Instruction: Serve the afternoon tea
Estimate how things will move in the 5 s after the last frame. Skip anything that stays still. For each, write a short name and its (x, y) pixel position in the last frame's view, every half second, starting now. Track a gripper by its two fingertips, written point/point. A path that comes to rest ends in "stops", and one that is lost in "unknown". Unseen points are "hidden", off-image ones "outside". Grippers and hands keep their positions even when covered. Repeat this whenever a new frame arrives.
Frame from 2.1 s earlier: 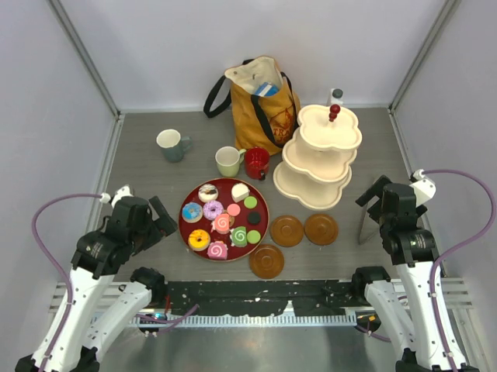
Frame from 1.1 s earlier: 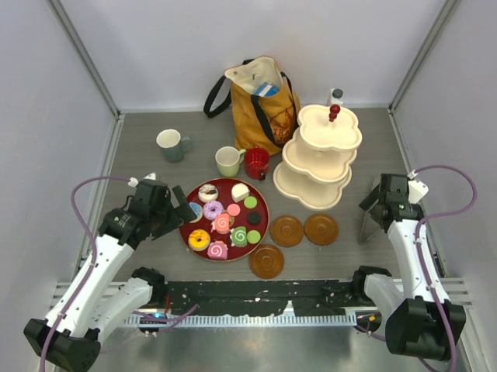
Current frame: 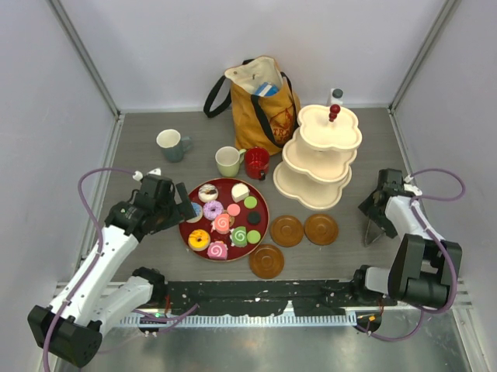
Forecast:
metal tongs: (379, 212) (379, 212) (379, 212) (377, 209) (375, 206) (367, 197) (369, 196) (372, 193) (381, 185) (397, 156) (360, 126)
robot's left gripper: (167, 224)/(194, 213) (165, 217)/(193, 206) (164, 218)/(191, 206) (165, 217)/(192, 206) (170, 212)/(197, 201) (168, 211)/(195, 201) (168, 211)/(195, 201) (168, 212)/(195, 201) (168, 212)/(195, 201) (165, 214)/(191, 203) (160, 218)/(186, 206)
robot's right gripper: (368, 216)/(388, 234) (375, 210)/(394, 230) (365, 216)/(384, 236) (364, 212)/(382, 232) (357, 208)/(377, 226) (350, 202)/(370, 217) (356, 193)/(374, 210) (362, 192)/(378, 208) (368, 196)/(376, 203) (398, 157)/(407, 166) (349, 117)/(363, 120)

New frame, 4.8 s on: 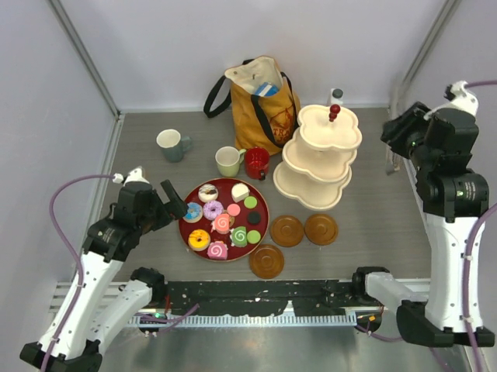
metal tongs: (394, 126) (307, 151) (281, 227) (266, 243) (261, 243) (257, 238) (259, 237) (273, 224) (297, 203) (302, 196) (305, 195)
green swirl roll cake: (239, 236) (239, 236) (239, 236) (239, 236) (239, 236) (236, 234) (235, 232) (248, 212) (283, 185) (291, 180) hidden
robot's left gripper: (160, 218)/(186, 205) (159, 223)/(185, 210) (158, 229)/(185, 216) (162, 230)/(188, 218) stops
robot's right gripper: (385, 125)/(398, 132) (278, 162)/(290, 158) (274, 239)/(285, 231) (265, 253)/(280, 242) (258, 255)/(273, 244) (259, 250)/(268, 244) (261, 245)/(268, 240) (272, 232)/(279, 229) (301, 203)/(308, 203) (302, 199)/(308, 198) (301, 197)/(318, 197)

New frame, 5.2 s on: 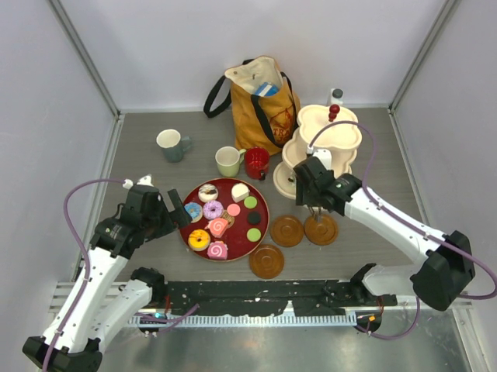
metal tongs: (306, 195) (304, 210) (285, 224) (265, 237) (245, 251) (250, 245) (281, 225) (311, 212) (320, 212) (321, 211) (305, 217)
pink swirl roll cake: (217, 250) (217, 250) (217, 250) (217, 250) (217, 250) (221, 237) (257, 206) (297, 190) (312, 194) stops
robot's right gripper: (302, 198)/(319, 198) (296, 215)/(313, 212) (260, 254)/(271, 240) (256, 263)/(265, 246) (249, 261)/(257, 245) (250, 255)/(256, 243) (276, 225)/(288, 218) (314, 218)/(326, 216) (317, 215)/(329, 214) (314, 213)/(335, 213) (312, 218)/(331, 216)

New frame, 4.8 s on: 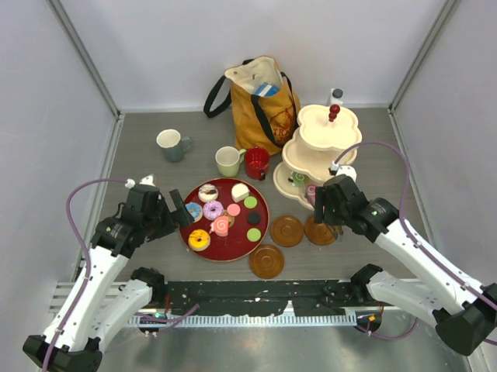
metal tongs: (322, 211) (289, 223) (257, 236) (246, 239) (243, 238) (263, 225) (303, 216) (327, 214) (335, 207) (333, 200) (333, 200)
orange swirl roll cake: (221, 226) (221, 226) (221, 226) (221, 226) (221, 225) (240, 203) (289, 190) (321, 191) hidden hidden hidden
robot's right gripper: (316, 215)/(336, 214) (300, 226)/(318, 221) (251, 248)/(268, 235) (241, 250)/(257, 237) (241, 248)/(252, 239) (254, 236)/(266, 228) (300, 221)/(312, 219) (322, 217)/(336, 219) (332, 209)/(345, 212) (327, 204)/(339, 206) (325, 204)/(342, 207)

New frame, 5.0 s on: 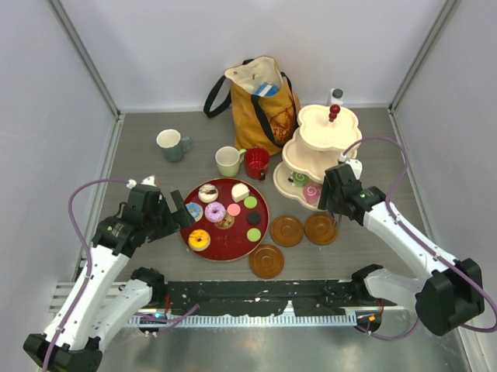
metal tongs: (332, 199) (338, 211) (310, 228) (268, 223) (246, 205) (250, 201) (250, 200) (249, 199) (247, 199) (258, 202) (305, 220)
white cake piece: (240, 192) (240, 192) (240, 192) (240, 192) hidden (240, 192) hidden hidden hidden hidden (296, 198)
robot's right gripper: (324, 204)/(341, 207) (329, 214)/(346, 218) (308, 231)/(322, 230) (260, 242)/(272, 233) (240, 209)/(255, 201) (250, 209)/(266, 202) (248, 214)/(264, 206) (245, 215)/(261, 207) (245, 211)/(260, 204) (253, 208)/(266, 203) (301, 227)/(314, 225)

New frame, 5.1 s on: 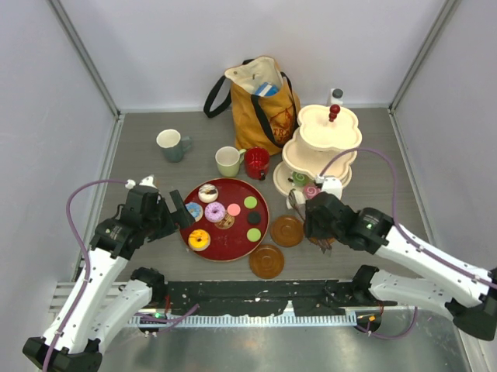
metal tongs: (310, 222) (343, 211) (358, 190) (353, 184) (347, 178) (349, 187) (346, 201) (317, 224) (276, 227) (265, 224) (265, 226)
white cake piece: (296, 198) (340, 188) (358, 172) hidden hidden hidden hidden hidden hidden hidden hidden
robot's right gripper: (305, 227)/(318, 225) (338, 216)/(350, 220) (355, 195)/(366, 200) (344, 182)/(355, 186) (339, 183)/(353, 188) (340, 184)/(357, 190) (345, 203)/(361, 211) (309, 229)/(324, 230) (259, 230)/(276, 222) (261, 234)/(277, 226) (265, 239)/(278, 232)

